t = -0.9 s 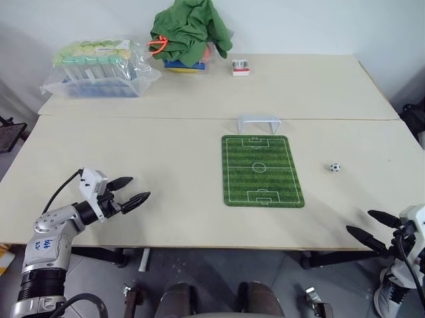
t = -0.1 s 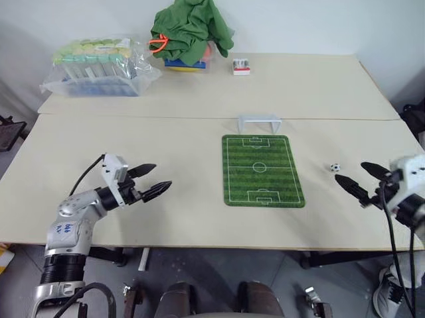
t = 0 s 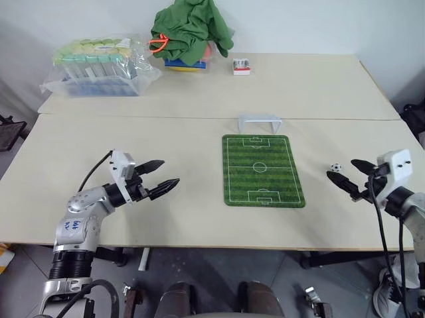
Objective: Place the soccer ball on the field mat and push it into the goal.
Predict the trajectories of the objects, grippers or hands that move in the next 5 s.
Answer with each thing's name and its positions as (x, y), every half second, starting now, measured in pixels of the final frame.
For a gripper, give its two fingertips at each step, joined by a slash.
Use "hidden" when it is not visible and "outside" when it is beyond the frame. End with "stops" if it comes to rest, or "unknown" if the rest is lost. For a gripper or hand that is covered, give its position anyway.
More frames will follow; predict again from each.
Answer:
small black-and-white soccer ball: (335, 168) (305, 177) (274, 187) (251, 195) (256, 193) (260, 191) (261, 194) (263, 192) hidden (259, 174) (256, 118)
left gripper: (180, 179)/(165, 161) (179, 191)/(167, 170) (178, 203)/(169, 178) (176, 215)/(170, 187) (175, 216)/(167, 188) (176, 215)/(168, 186) (177, 213)/(169, 185) (177, 212)/(169, 183) (176, 213)/(171, 183) (175, 209)/(170, 179) (175, 194)/(165, 167)
right gripper: (326, 172)/(351, 161) (296, 182)/(312, 172) (266, 192)/(273, 182) (244, 201)/(244, 191) (249, 199)/(249, 189) (252, 196)/(253, 187) (255, 200)/(255, 187) (254, 197)/(256, 181) (255, 193)/(255, 186) (258, 184)/(259, 181) (276, 130)/(276, 127)

